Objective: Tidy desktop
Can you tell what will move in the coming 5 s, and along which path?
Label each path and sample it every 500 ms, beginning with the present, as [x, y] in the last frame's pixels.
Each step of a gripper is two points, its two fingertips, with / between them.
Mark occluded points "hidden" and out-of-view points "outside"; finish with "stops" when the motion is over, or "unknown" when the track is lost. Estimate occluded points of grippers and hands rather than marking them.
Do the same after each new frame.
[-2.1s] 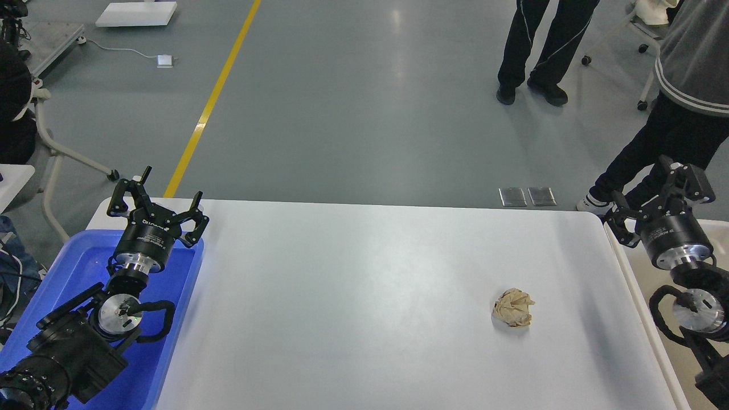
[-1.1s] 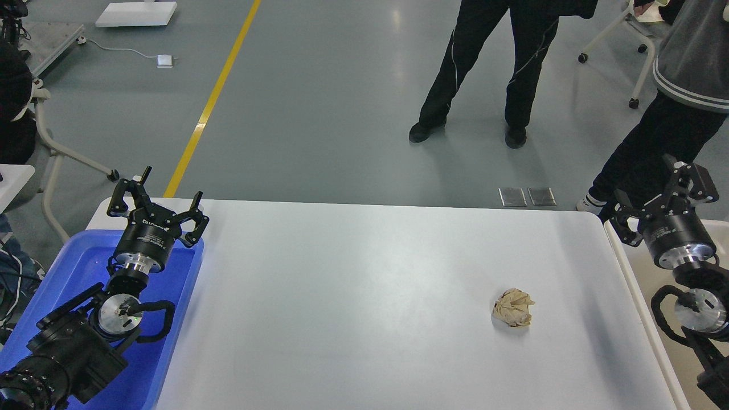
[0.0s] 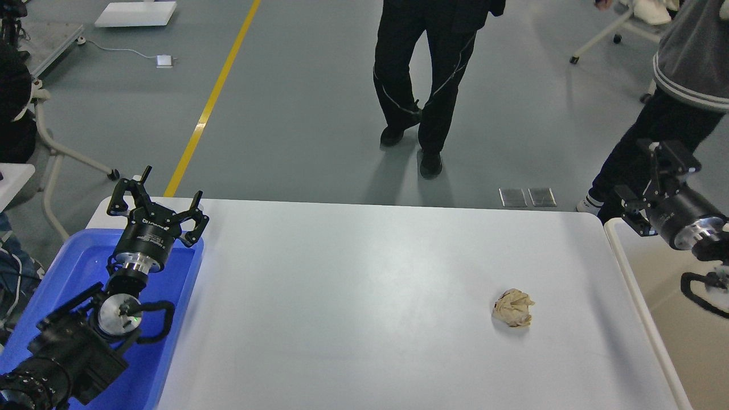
crumpled brown paper ball: [514, 307] [514, 307] [514, 307] [514, 307] [514, 307] [514, 307] [514, 307] [514, 307] [515, 305] [519, 294] [537, 237]
robot's right gripper: [652, 137]/[628, 177] [572, 154]/[598, 179] [508, 213]/[544, 200] [481, 273]/[510, 253] [482, 290]/[512, 272] [482, 298]/[513, 281] [488, 302]/[519, 286] [491, 304]/[521, 289] [495, 306]/[509, 298] [507, 299]/[507, 299] [506, 274]/[506, 274]

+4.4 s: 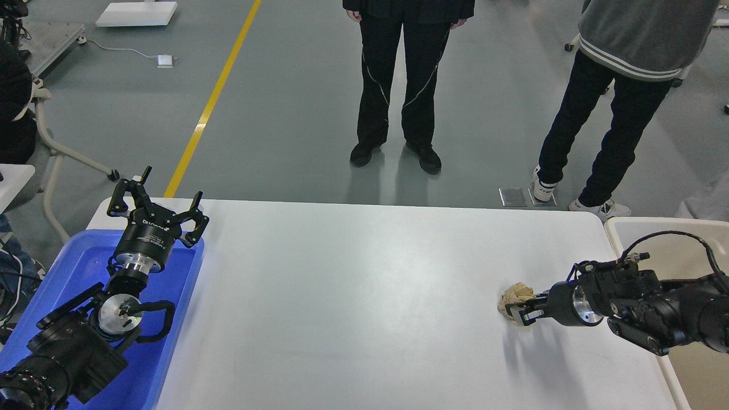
crumpled brown paper ball: [517, 302] [535, 244] [553, 186] [593, 120] [660, 83] hidden hidden hidden [722, 325] hidden hidden
robot's right gripper: [506, 301]/[506, 301] [505, 279]/[505, 279] [529, 209]/[529, 209] [567, 115]/[567, 115] [680, 69]/[680, 69] outside outside outside outside outside outside

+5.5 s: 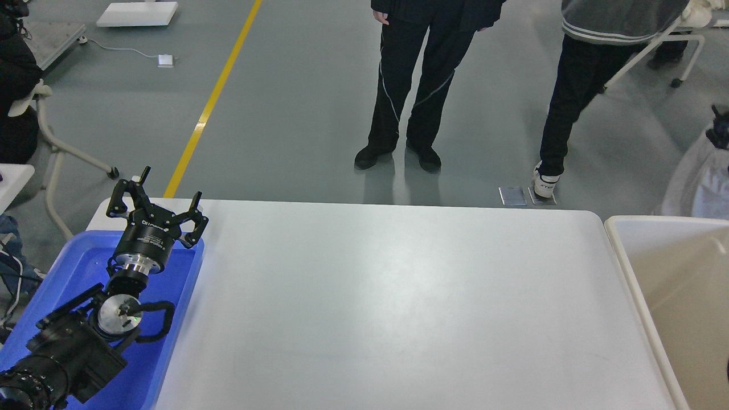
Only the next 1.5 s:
robot's right gripper: outside outside/[708, 83] [722, 120]/[662, 149] [689, 142]/[636, 170]

